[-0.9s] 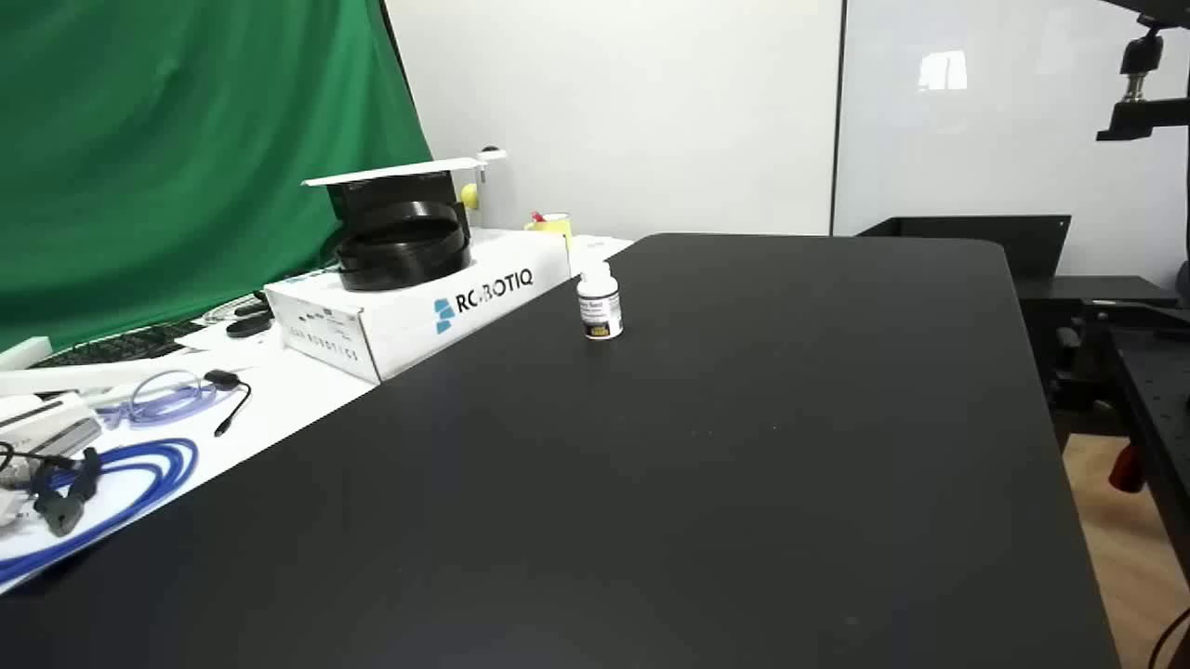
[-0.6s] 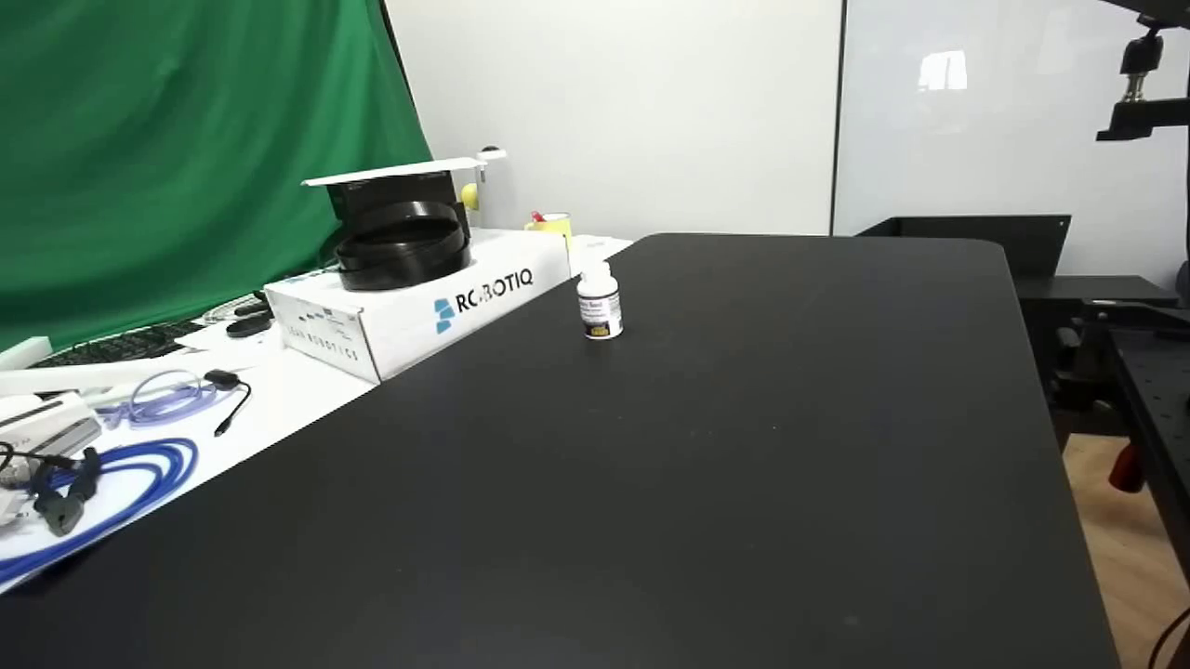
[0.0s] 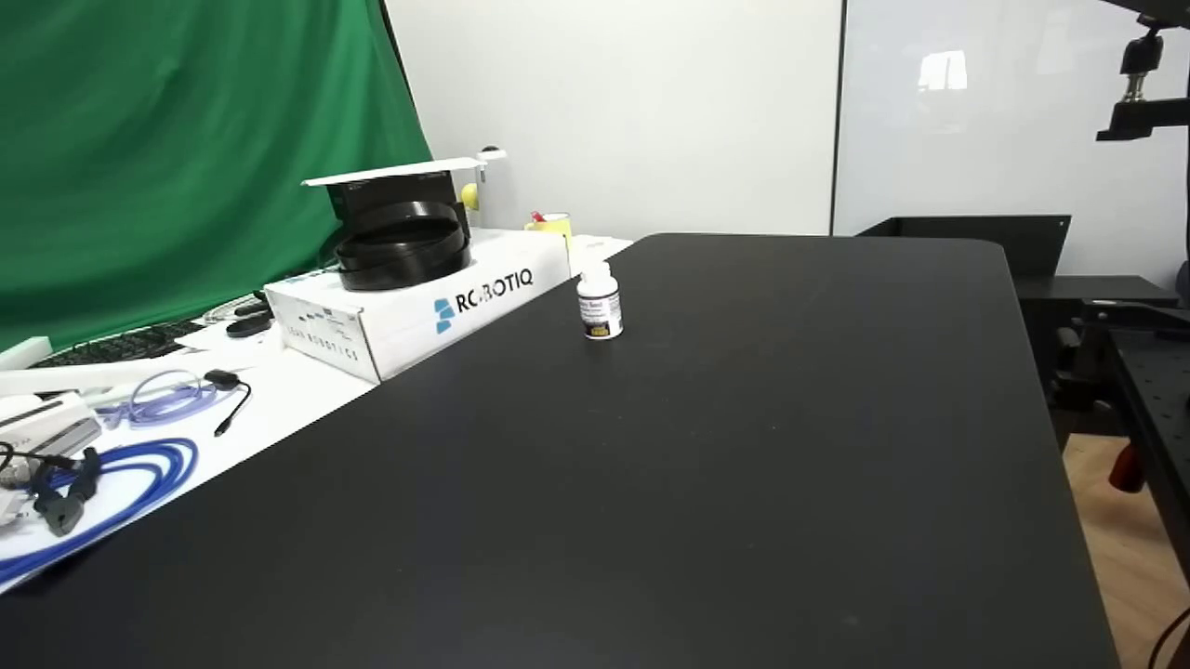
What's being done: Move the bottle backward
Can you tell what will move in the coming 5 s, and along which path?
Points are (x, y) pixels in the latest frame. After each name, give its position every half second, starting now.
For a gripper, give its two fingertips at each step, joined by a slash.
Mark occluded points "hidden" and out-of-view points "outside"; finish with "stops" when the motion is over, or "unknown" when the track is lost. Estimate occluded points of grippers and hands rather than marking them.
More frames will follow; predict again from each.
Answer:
black two-finger gripper: outside (832, 46)/(807, 21) (658, 149)/(703, 141) (608, 169)/(654, 156) (565, 186)/(612, 169) (567, 189)/(613, 171) (572, 213)/(618, 194) (565, 252)/(609, 229) (566, 276)/(604, 254) (582, 276)/(610, 261) (587, 268)/(610, 257)

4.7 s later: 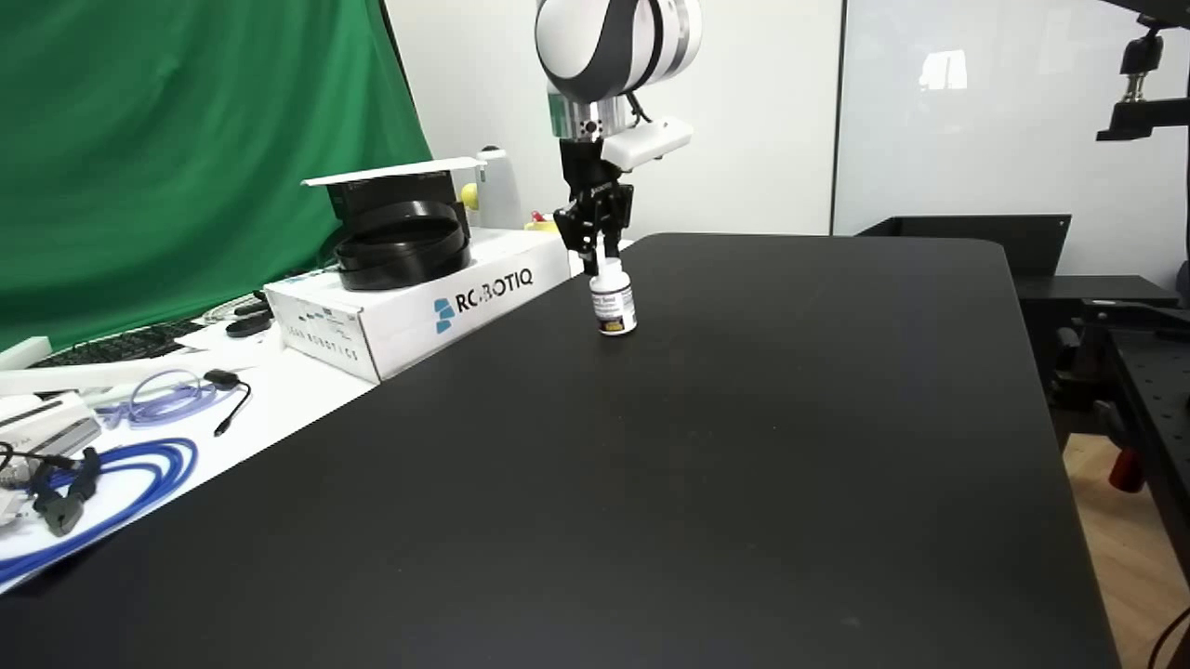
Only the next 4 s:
white pill bottle: (612, 299) (606, 292) (601, 284) (672, 312) (743, 340) (809, 366) (810, 372) (810, 378) (811, 383)
black two-finger gripper: (591, 273)/(614, 262) (584, 263)/(607, 252) (576, 253)/(601, 242) (650, 279)/(670, 265) (723, 305)/(739, 288) (791, 328)/(803, 309) (783, 320)/(798, 295) (774, 312)/(793, 280) (766, 305)/(788, 268)

